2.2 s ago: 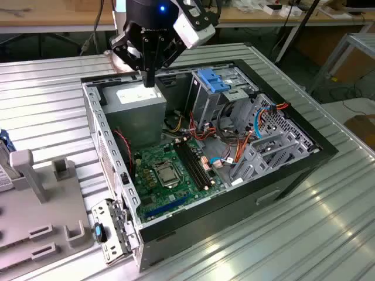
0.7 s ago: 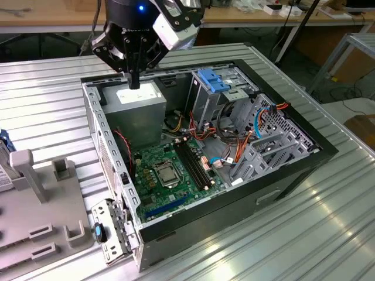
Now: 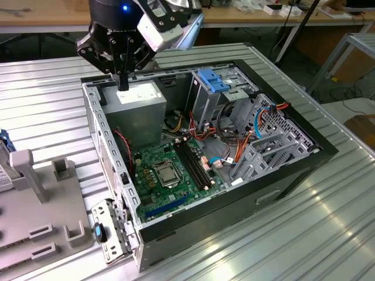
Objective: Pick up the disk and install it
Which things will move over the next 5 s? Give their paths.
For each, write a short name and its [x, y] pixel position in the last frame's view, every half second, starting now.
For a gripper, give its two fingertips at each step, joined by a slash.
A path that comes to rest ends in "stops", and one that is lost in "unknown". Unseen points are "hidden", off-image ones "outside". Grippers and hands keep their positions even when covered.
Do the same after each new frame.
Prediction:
gripper: [125, 88]/[125, 88] [119, 89]/[118, 89] [113, 90]/[113, 90] [106, 91]/[106, 91] [96, 92]/[96, 92] [82, 93]/[82, 93] [70, 94]/[70, 94] [54, 96]/[54, 96] [32, 99]/[32, 99] [19, 101]/[19, 101] [0, 104]/outside

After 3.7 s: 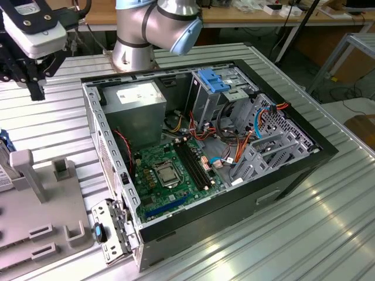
gripper: [48, 96]/[48, 97] [26, 100]/[26, 100] [13, 102]/[13, 102] outside outside outside outside outside outside stops

